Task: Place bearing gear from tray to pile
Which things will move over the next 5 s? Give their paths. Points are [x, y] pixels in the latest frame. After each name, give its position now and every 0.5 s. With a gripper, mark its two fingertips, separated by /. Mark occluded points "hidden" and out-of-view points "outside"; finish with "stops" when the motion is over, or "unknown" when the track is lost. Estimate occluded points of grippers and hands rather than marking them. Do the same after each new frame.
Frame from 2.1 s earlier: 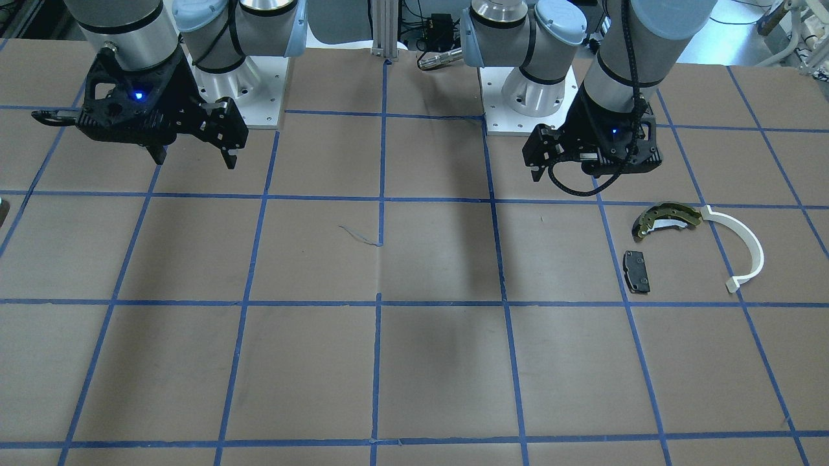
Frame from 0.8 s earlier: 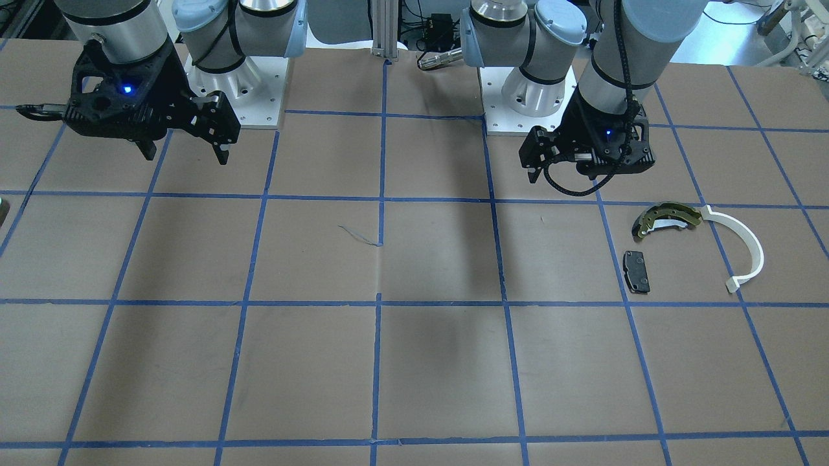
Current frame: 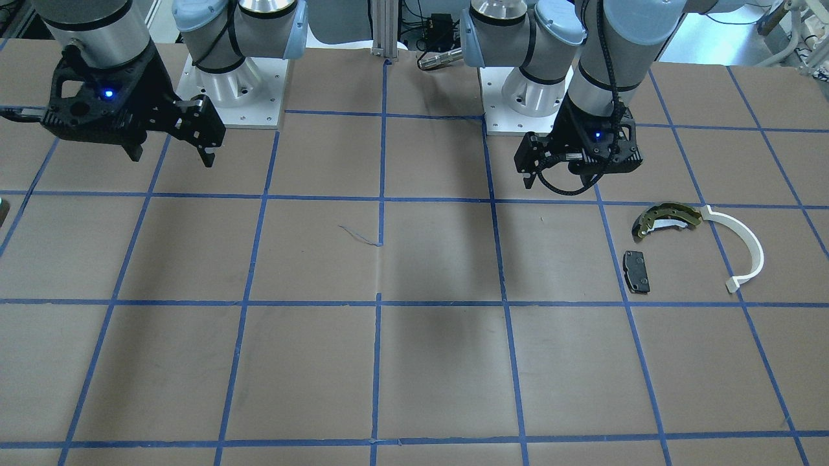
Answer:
robot's right gripper: [205, 162]/[138, 157] [59, 184]/outside outside outside outside outside outside outside outside outside [91, 291]/[76, 294]

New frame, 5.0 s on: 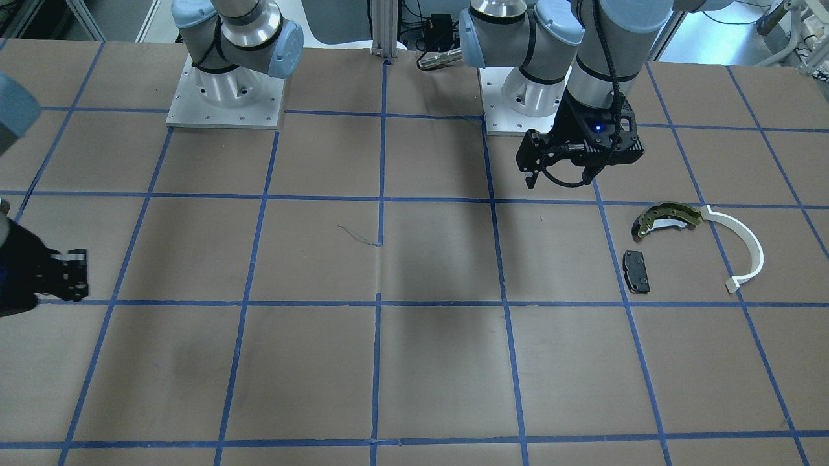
robot's left gripper: [582, 183]/[531, 186] [592, 161]/[539, 165] [599, 163]/[544, 166] [600, 177]/[544, 178] [592, 192]/[537, 191] [568, 214]/[516, 214] [525, 245]/[473, 240] [462, 267]/[414, 255] [429, 277]/[387, 262] [422, 280]/[384, 265] [417, 282]/[391, 271]
robot's right gripper: [87, 291]/[72, 294] [278, 275]/[264, 275] [374, 263]/[362, 263] [392, 266]/[376, 265] [404, 266]/[364, 264] [361, 282]/[317, 281] [207, 295]/[157, 300] [40, 265]/outside outside outside outside

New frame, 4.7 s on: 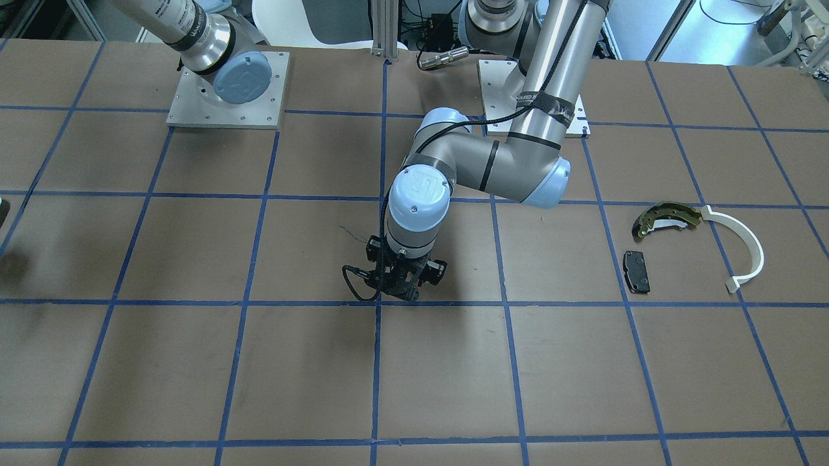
robot's left gripper: [419, 281]/[385, 268] [416, 281]/[397, 274] [413, 280]/[405, 277] [457, 286]/[450, 284] [597, 301]/[589, 300] [690, 280]/[683, 280] [690, 272]/[684, 272] [673, 268]/[666, 268] [689, 267]/[659, 265] [712, 276]/[669, 274] [686, 297]/[636, 291]
robot's right gripper: outside outside outside outside outside outside outside outside [111, 263]/[98, 270] [289, 271]/[276, 274] [377, 264]/[365, 264]

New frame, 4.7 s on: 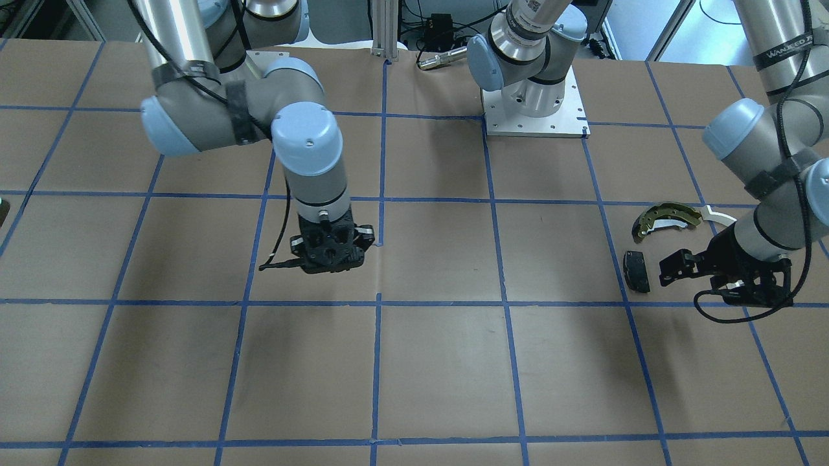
robot's left gripper: [707, 285]/[661, 282] [671, 300]/[620, 293] [631, 308]/[581, 297] [575, 305]/[525, 296] [504, 291]/[455, 284] [442, 280]/[395, 273] [415, 283]/[370, 275] [406, 283]/[368, 276] [397, 281]/[374, 277] [398, 282]/[386, 280] [497, 299]/[483, 297]
robot's right gripper: [342, 266]/[330, 268] [384, 264]/[372, 264] [400, 264]/[360, 266] [366, 235]/[309, 237] [257, 174]/[194, 173] [236, 167]/[168, 164] [237, 169]/[170, 166] [236, 170]/[168, 167] [235, 171]/[168, 168] stops

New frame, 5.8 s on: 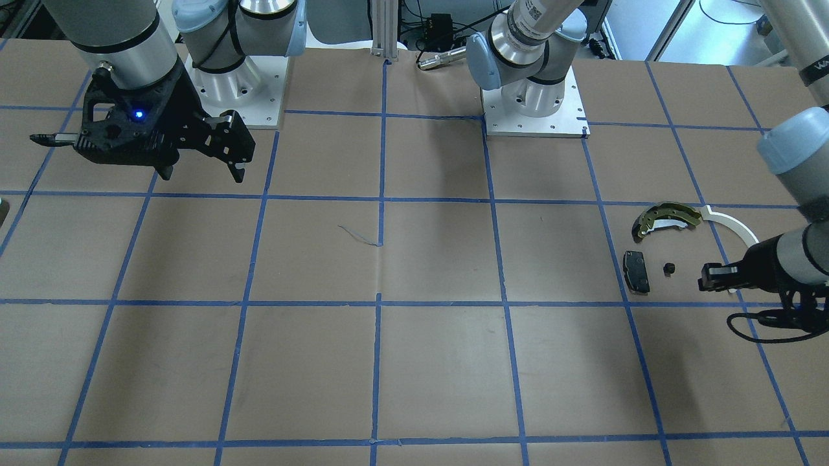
robot's left gripper: [710, 286]/[697, 285] [719, 274]/[708, 273] [697, 276]/[686, 275] [694, 269]/[684, 268] [688, 266]/[677, 265] [686, 266]/[676, 265] [692, 265]/[672, 263] [710, 268]/[679, 266] [723, 275]/[680, 272] [697, 246]/[637, 245] [611, 212]/[547, 209]

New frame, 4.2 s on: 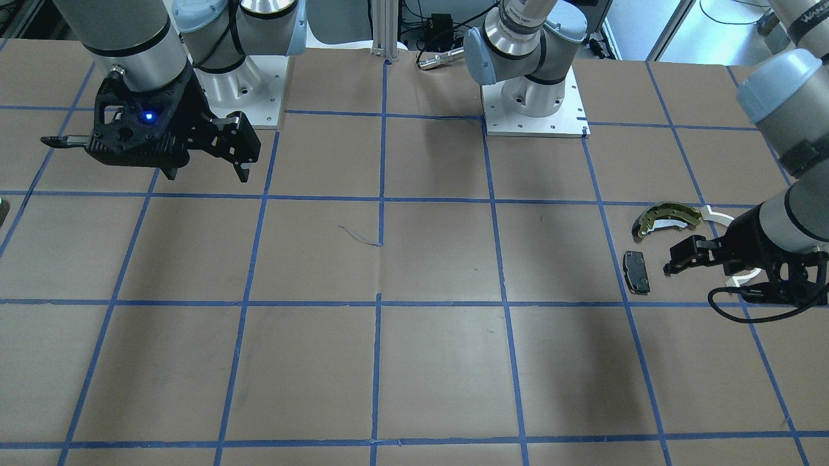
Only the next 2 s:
robot's left gripper: [720, 270]/[673, 268] [669, 233]/[605, 231] [598, 207]/[536, 205] [600, 193]/[539, 185] [608, 180]/[548, 173]

